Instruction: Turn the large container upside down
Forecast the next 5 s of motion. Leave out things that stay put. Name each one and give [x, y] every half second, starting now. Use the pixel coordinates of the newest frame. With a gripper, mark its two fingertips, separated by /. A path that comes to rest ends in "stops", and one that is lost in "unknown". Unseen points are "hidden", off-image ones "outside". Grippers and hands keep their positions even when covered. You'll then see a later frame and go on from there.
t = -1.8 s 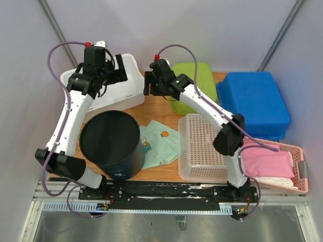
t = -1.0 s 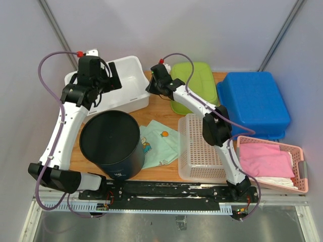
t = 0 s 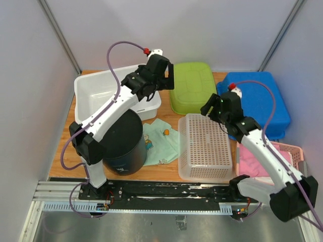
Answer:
large white plastic tub: [118, 97] [118, 97] [118, 99] [118, 99] [117, 96] [117, 96] [116, 95] [132, 76] [140, 65] [145, 73] [127, 78]
dark round bucket: [117, 141] [117, 141] [85, 144] [83, 143] [82, 142] [81, 142] stops
robot's left gripper: [150, 83]/[169, 82] [154, 70]/[174, 70] [154, 67]/[174, 67] [147, 61]/[166, 57] [150, 75]/[167, 72] [149, 85]/[161, 83] [152, 85]/[153, 85] [157, 62]/[158, 62] [152, 41]/[153, 40] [139, 50]/[139, 49] [117, 55]/[120, 47]
robot's right gripper: [201, 109]/[213, 114] [163, 136]/[172, 135] [110, 145]/[116, 141] [153, 147]/[162, 144] [187, 137]/[199, 134] [192, 140]/[205, 137] [193, 140]/[205, 137] [194, 137]/[206, 134] [197, 135]/[210, 133] [194, 130]/[206, 129] [186, 124]/[197, 123]

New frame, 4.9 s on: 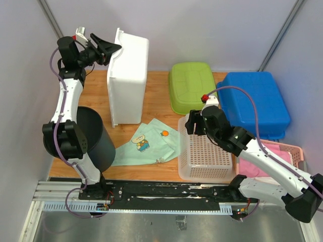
large white plastic tub: [127, 78] [127, 78] [123, 79] [134, 79] [138, 66] [123, 67] [126, 68] [133, 74] [130, 86] [125, 88] [125, 88]
robot's left gripper: [119, 55]/[121, 47] [112, 54]/[119, 48] [113, 52]/[115, 50] [131, 52]/[131, 50] [126, 40]/[125, 38] [102, 46]/[101, 44] [94, 62]/[93, 60] [97, 76]/[91, 62] [79, 67]/[79, 49] [81, 69]/[89, 53] [133, 78]/[149, 79]
robot's right gripper: [186, 124]/[198, 123] [184, 125]/[195, 124] [183, 125]/[194, 125] [184, 126]/[195, 125] [184, 126]/[196, 126] [174, 124]/[184, 124] [171, 123]/[182, 123] [172, 121]/[182, 123] [174, 121]/[184, 123] [176, 123]/[187, 124] [211, 102]/[230, 105]

